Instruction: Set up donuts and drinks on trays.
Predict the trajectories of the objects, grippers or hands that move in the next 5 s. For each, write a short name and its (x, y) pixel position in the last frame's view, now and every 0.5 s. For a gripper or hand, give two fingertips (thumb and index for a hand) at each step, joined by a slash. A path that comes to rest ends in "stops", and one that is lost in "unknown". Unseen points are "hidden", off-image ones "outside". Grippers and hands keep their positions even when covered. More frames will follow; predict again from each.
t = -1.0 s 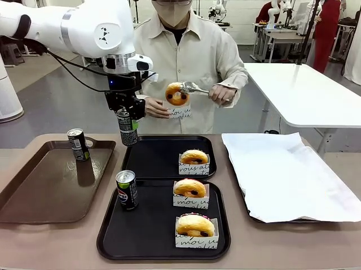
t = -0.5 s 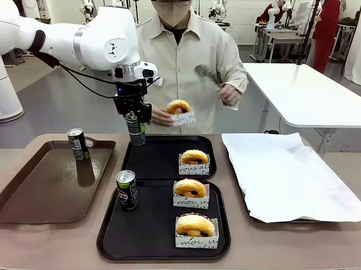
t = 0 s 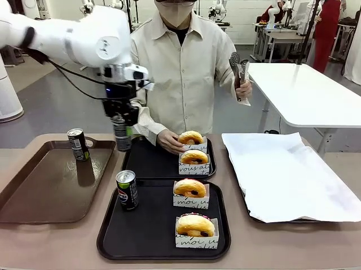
black soda can: (122, 133) (92, 139) (115, 132) (137, 135) (140, 145) stops
metal serving tongs: (239, 75) (236, 76) (222, 83) (214, 82) (212, 85) (221, 88) (225, 90) (226, 91) (225, 92) (223, 93) (221, 94)
human hand on the left: (180, 137)/(185, 145) (171, 129)/(170, 136) outside outside outside outside outside outside outside outside outside
human hand on the right: (239, 83)/(236, 91) (237, 84)/(232, 92) (219, 93)/(212, 99) (212, 92)/(205, 98) (210, 94)/(202, 101) (218, 97)/(211, 103) (222, 100)/(215, 105) (223, 100)/(216, 106) (222, 101)/(215, 107) (221, 102)/(214, 108) (219, 103)/(212, 109)
robot's left gripper: (128, 135)/(117, 130) (99, 142)/(88, 134) (120, 135)/(110, 128) (143, 137)/(133, 132) (147, 147)/(136, 141) (149, 145)/(133, 137) (149, 137)/(132, 129) (140, 127)/(117, 124) (141, 128)/(118, 125) (140, 128)/(117, 125) (83, 155)/(61, 149)

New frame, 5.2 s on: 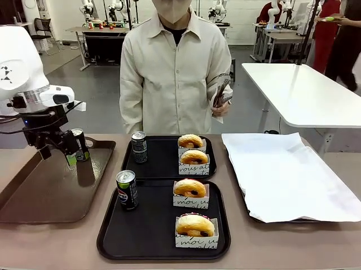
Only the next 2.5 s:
robot's left gripper: (72, 163)/(50, 158) (67, 159)/(47, 157) outside/(6, 151) outside outside outside

